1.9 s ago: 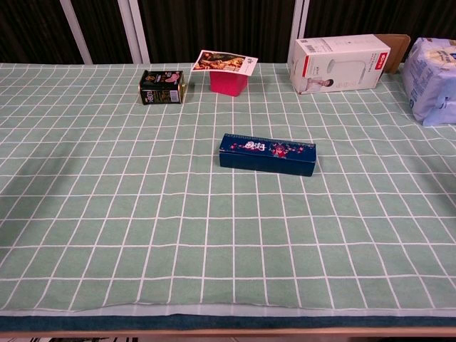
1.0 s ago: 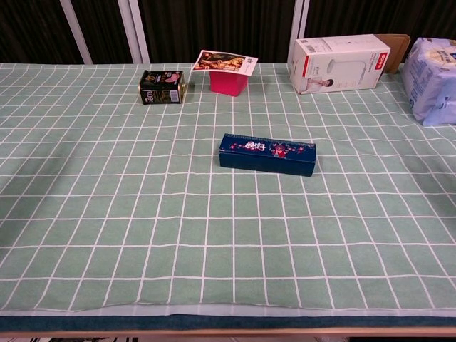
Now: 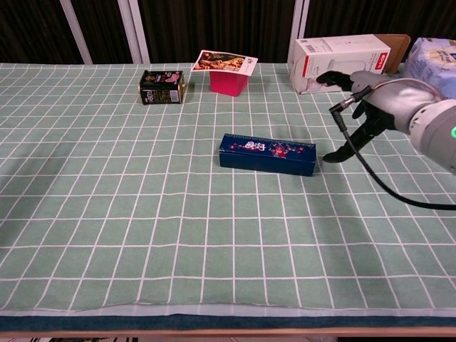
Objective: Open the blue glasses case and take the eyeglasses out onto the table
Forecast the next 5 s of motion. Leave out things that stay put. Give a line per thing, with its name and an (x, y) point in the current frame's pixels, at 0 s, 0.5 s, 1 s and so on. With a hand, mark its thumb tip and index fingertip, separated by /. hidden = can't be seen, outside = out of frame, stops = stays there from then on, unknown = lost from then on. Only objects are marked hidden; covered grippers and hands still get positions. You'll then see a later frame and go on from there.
five-fingered robot hand: (323, 159)/(317, 80) (304, 167)/(298, 93) (302, 168)/(297, 97) (286, 166)/(280, 103) (266, 160)/(253, 107) (261, 160)/(246, 115) (258, 160)/(244, 120) (252, 167)/(235, 133) (248, 167)/(233, 135) stops

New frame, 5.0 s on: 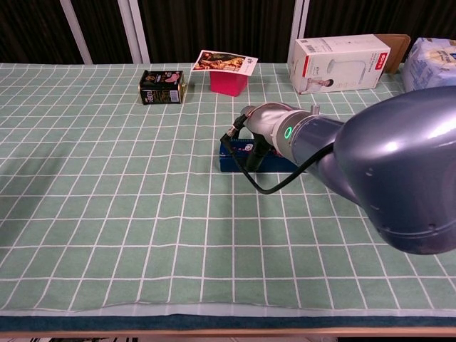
blue glasses case: (267, 155) (268, 156) (268, 157) (267, 152) (266, 150) (266, 151) (266, 151) (255, 160) (249, 172) (286, 187) (304, 186)
thin-framed eyeglasses: hidden hidden hidden hidden hidden hidden hidden hidden (270, 174) (303, 174) (315, 169)
five-fingered robot hand: (249, 170)/(235, 138) (249, 170)/(236, 139) (253, 159)/(240, 139) (245, 132)/(235, 108) (248, 123)/(246, 107) (277, 150)/(273, 137) (269, 176)/(259, 156) (266, 196)/(252, 173) (287, 201)/(274, 177) (343, 197)/(328, 179) (362, 188)/(349, 174)

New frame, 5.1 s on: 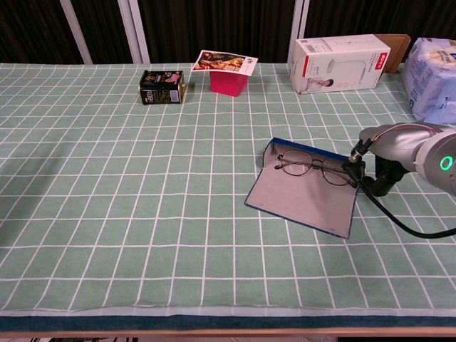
blue glasses case: (308, 186) (322, 186) stops
five-fingered robot hand: (366, 186)/(353, 173) (364, 175)/(354, 164) (361, 168)/(351, 157) (351, 155)/(339, 135) (344, 150)/(334, 129) (334, 152)/(327, 133) (330, 153)/(325, 137) (329, 154)/(324, 141) stops

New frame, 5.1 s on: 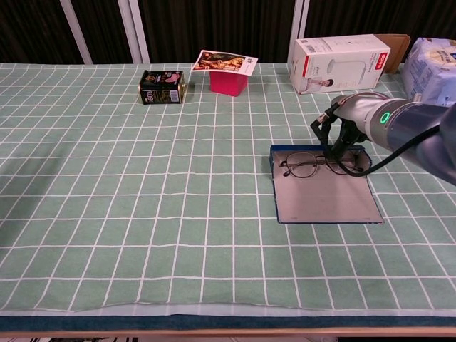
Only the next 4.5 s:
blue glasses case: (324, 185) (321, 178) (310, 171) (299, 160) (294, 145) (292, 145) (292, 148) (289, 138) (282, 132) (279, 133)
thin-framed eyeglasses: (321, 164) (317, 155) (306, 146) (297, 135) (295, 123) (295, 130) (311, 177) (320, 202) stops
five-fingered robot hand: (326, 155)/(324, 145) (323, 147)/(319, 135) (313, 138)/(309, 126) (303, 128)/(300, 116) (300, 116)/(300, 101) (299, 117)/(299, 101) (300, 121)/(298, 105) (297, 110)/(296, 95) (288, 102)/(298, 61) (306, 106)/(320, 39)

